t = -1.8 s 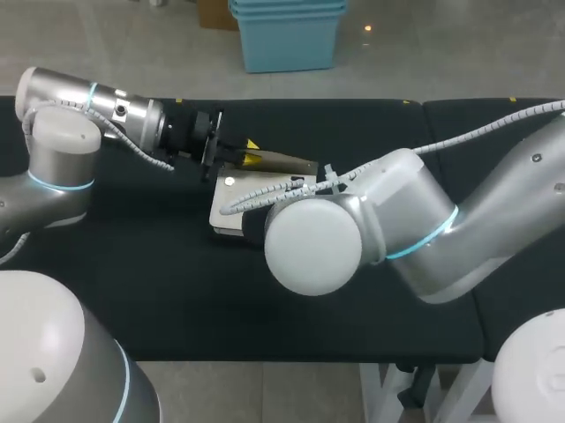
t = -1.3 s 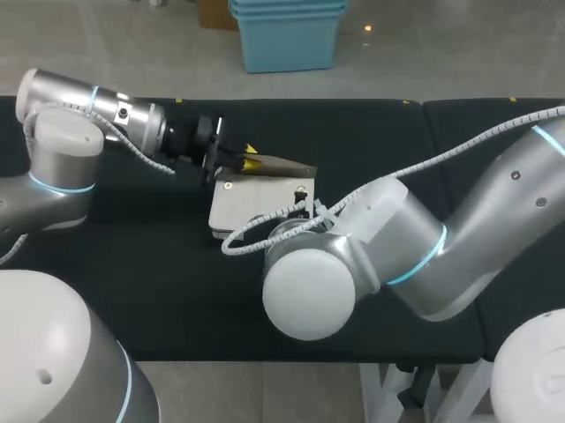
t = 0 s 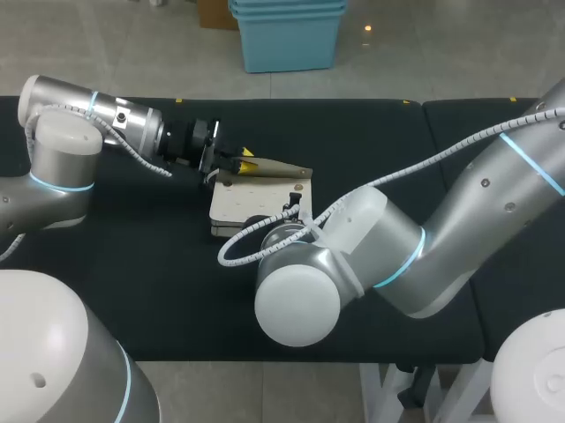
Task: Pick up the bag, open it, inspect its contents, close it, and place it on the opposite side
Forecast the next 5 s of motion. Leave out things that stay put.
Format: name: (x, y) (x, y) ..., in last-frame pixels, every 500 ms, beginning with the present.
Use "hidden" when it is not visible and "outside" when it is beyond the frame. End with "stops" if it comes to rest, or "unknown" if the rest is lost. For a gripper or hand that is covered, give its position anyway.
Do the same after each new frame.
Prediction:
robot's left gripper: (252, 162) (250, 173) (248, 182) (242, 174) (241, 168) (243, 175) (241, 193) (240, 194) (240, 192) (242, 190) (235, 180)

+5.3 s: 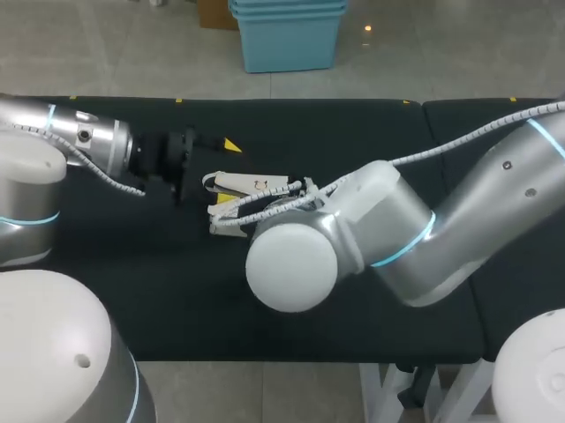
robot's left gripper: (231, 172) (216, 168) (207, 173) (200, 165) (199, 161) (196, 167) (201, 165) (200, 171) (193, 180) (211, 175) (214, 180)
robot's right gripper: (290, 207) (299, 187) (306, 175) (315, 167) (318, 155) (333, 149) (340, 150) (342, 152) (331, 164) (331, 179) (317, 184)

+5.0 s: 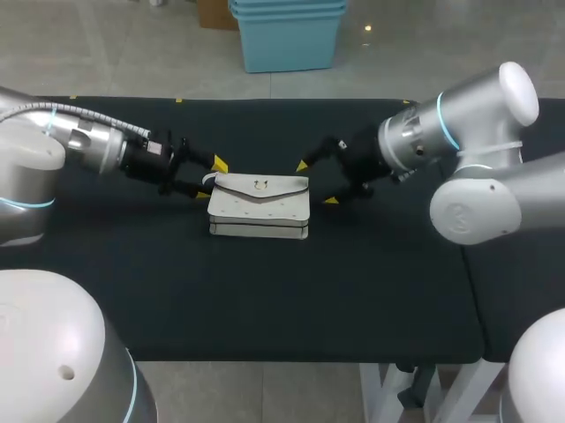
white flap handbag: (259, 206) (259, 206) (256, 204) (257, 204) (257, 204) (258, 204) (260, 204) (258, 203) (255, 202) (232, 188) (195, 166)
robot's left gripper: (214, 180) (217, 181) (218, 183) (217, 187) (218, 188) (216, 186) (217, 195) (213, 195) (213, 190) (187, 172) (152, 149)
robot's right gripper: (317, 184) (306, 189) (302, 193) (303, 194) (301, 196) (309, 191) (334, 178) (346, 176) (345, 174) (386, 145) (423, 135)

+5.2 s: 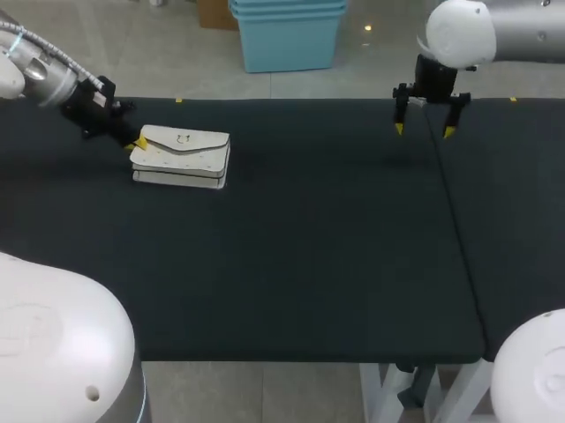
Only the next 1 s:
white flap handbag: (180, 157) (156, 144) (126, 133)
robot's left gripper: (140, 143) (115, 133) (86, 123)
robot's right gripper: (426, 130) (444, 121) (448, 122)

